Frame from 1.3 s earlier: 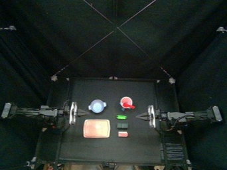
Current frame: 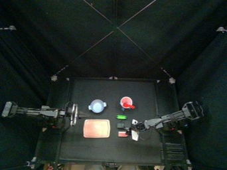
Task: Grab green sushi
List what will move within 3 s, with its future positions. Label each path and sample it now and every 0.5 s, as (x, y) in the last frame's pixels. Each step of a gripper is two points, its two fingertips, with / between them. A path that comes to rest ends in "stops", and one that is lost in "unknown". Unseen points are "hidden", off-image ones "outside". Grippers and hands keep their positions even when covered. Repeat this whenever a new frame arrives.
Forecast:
robot's right gripper: (126, 134)/(126, 134) (123, 140)/(123, 134) (123, 140)/(122, 133) (122, 139)/(122, 131) (121, 138)/(122, 130) (121, 138)/(121, 131) (120, 138)/(120, 131)

